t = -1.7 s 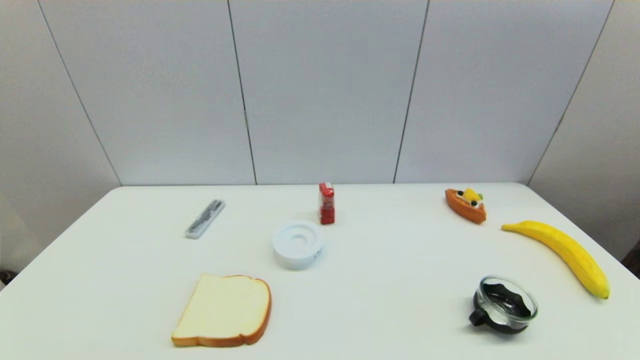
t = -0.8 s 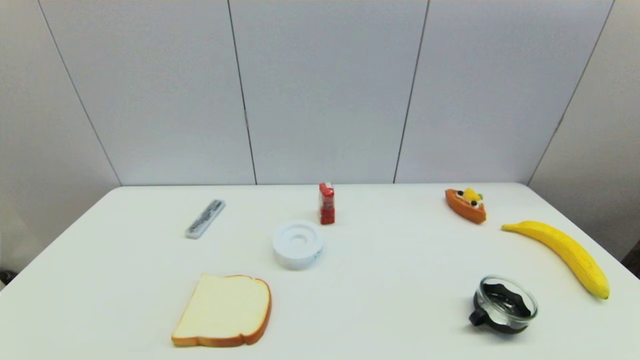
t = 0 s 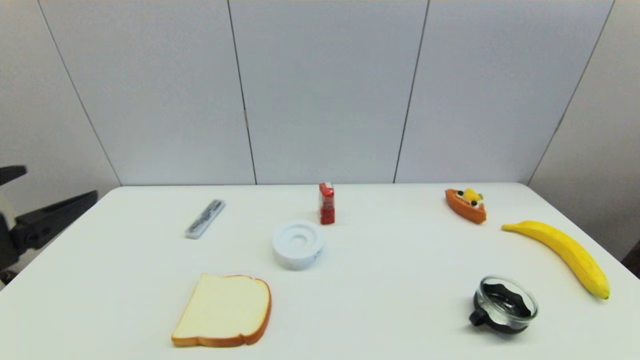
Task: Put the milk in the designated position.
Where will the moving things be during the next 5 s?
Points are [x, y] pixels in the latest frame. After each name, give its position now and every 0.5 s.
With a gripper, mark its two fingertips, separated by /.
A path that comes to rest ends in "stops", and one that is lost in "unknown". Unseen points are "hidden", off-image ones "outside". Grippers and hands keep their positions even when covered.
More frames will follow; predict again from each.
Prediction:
small red milk carton: [327, 203] [327, 203] [327, 203] [327, 203] [327, 203] [327, 203] [328, 204] [328, 202] [325, 187] [309, 171] [288, 213]
robot's left gripper: [29, 176]/[97, 199] [218, 119]/[243, 151] [295, 153]/[309, 188] [313, 170]/[325, 198] [321, 183]/[333, 210] [332, 188]/[343, 216] [333, 191]/[343, 213] [336, 195]/[340, 205] [335, 179]/[339, 188] [319, 149]/[325, 159] [295, 202]/[299, 216]

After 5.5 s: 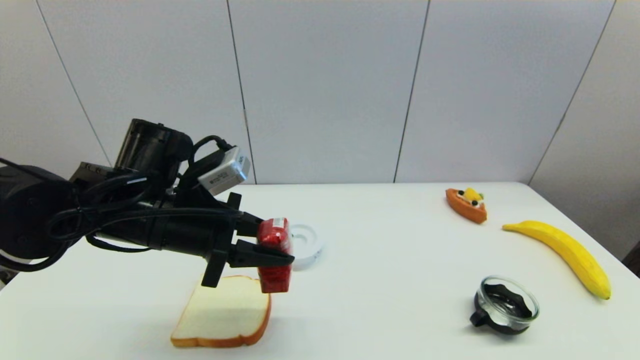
small red milk carton: [275, 256] [287, 268] [297, 286] [304, 293] stops
robot's left gripper: [291, 240]/[293, 260] [301, 253]/[303, 273] [313, 276]/[315, 297] [319, 281]/[321, 300] [319, 281]/[322, 301] [318, 271]/[323, 312] [317, 262]/[323, 313] [310, 243]/[320, 300] [254, 187]/[283, 237] [105, 180]/[156, 209] outside/[57, 284]

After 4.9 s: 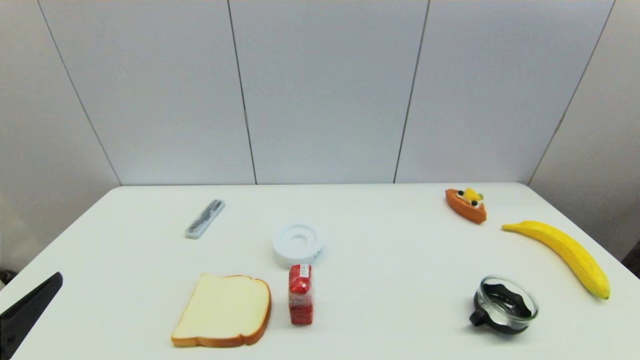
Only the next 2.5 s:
robot's left gripper: outside/[65, 276] outside/[37, 336] outside stops

